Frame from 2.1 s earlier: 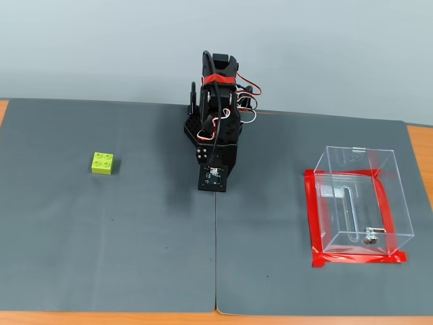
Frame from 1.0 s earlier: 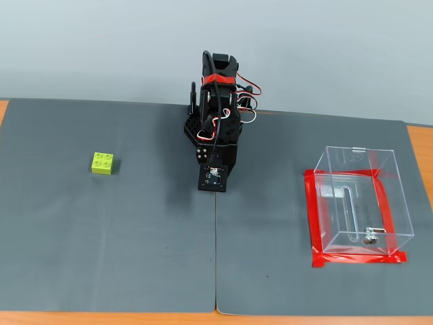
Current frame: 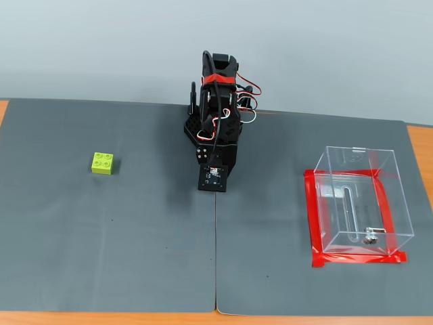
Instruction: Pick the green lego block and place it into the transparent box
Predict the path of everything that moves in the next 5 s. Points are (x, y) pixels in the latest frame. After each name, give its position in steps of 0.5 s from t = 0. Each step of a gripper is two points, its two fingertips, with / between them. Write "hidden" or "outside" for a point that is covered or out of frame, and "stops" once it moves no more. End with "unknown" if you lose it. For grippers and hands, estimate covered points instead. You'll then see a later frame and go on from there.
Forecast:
gripper: (214, 191)/(214, 191) (214, 191)/(214, 191) (215, 186)/(214, 186) (179, 174)/(179, 174) (129, 152)/(129, 152) (99, 145)/(99, 145) (91, 155)/(90, 145) (100, 169)/(100, 151) (102, 174)/(102, 157) (104, 174)/(104, 156) (99, 176)/(100, 158)

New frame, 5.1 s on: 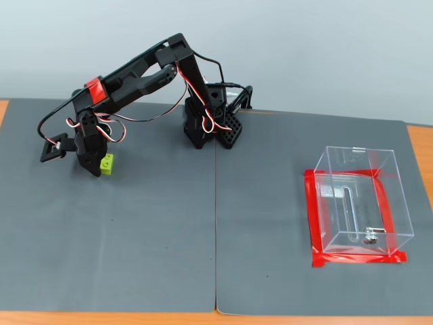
green lego block: (102, 163) (103, 164) (103, 161) (104, 158) (98, 160) (86, 157) (114, 152) (198, 158) (282, 163) (339, 168) (355, 171)
gripper: (99, 176)/(100, 159) (105, 176)/(106, 159) (107, 176)/(108, 159) (108, 175)/(109, 166) (104, 174)/(104, 165) (87, 171)/(85, 161) (90, 171)/(81, 162) (182, 200)/(166, 196) (302, 190)/(287, 194) (350, 166)/(340, 174) (358, 172)/(351, 180)

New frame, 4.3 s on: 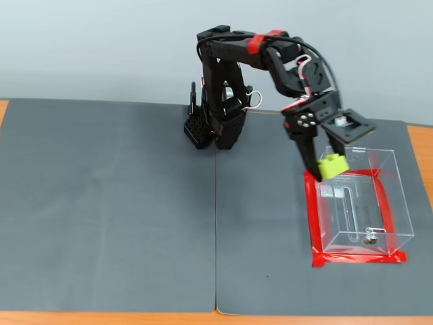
green lego block: (333, 167) (349, 170) (365, 173) (374, 172) (351, 195) (346, 200) stops
gripper: (341, 172)/(330, 179) (355, 173)/(347, 181) (366, 173)/(360, 181) (375, 172)/(370, 181) (375, 171)/(364, 191) (373, 164)/(373, 165) (284, 163)/(283, 163) (223, 156)/(223, 156) (216, 176)/(216, 176) (212, 204)/(212, 204) (216, 192)/(216, 192)

